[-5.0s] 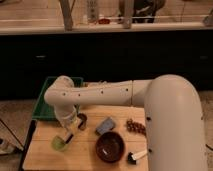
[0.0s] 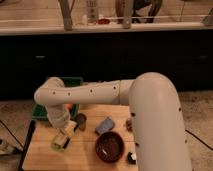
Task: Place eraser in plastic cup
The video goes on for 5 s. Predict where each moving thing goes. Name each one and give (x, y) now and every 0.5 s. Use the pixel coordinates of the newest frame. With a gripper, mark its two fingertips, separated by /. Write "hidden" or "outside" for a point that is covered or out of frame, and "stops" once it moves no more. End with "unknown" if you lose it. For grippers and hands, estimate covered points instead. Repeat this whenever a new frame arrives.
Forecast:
whiteboard eraser: (66, 135) (65, 135) (65, 135) (65, 135) (65, 136) (65, 136) (65, 136) (61, 139) (57, 141) (54, 142) (53, 141)
robot's right gripper: (65, 139)/(63, 138) (65, 139)/(62, 138) (65, 140)/(61, 138) (66, 140)/(61, 138) (68, 141)/(58, 137) (66, 140)/(61, 138) (66, 140)/(61, 138) (59, 142)/(58, 141) (54, 145)/(53, 145) (56, 147)/(47, 145) (63, 147)/(40, 141)

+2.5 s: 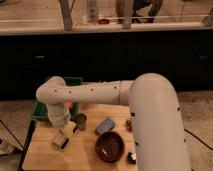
whiteboard eraser: (65, 136) (65, 136) (61, 139) (57, 141) (54, 142) (53, 141) (53, 146) (41, 161) hidden hidden hidden
green plastic cup: (59, 143) (59, 143) (59, 143) (59, 143) (59, 143) (59, 143) (57, 145) (51, 155) (51, 158) (50, 162) (51, 165)
robot's right gripper: (66, 140)/(61, 138) (66, 140)/(61, 138) (59, 142)/(58, 141) (54, 145)/(53, 145) (56, 147)/(47, 145) (63, 147)/(40, 141) (64, 147)/(40, 141) (65, 146)/(41, 140) (65, 146)/(40, 139) stops

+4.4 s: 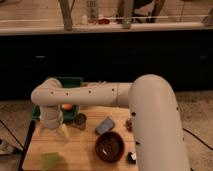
green plastic cup: (50, 161) (51, 165) hidden hidden hidden hidden hidden hidden hidden hidden hidden

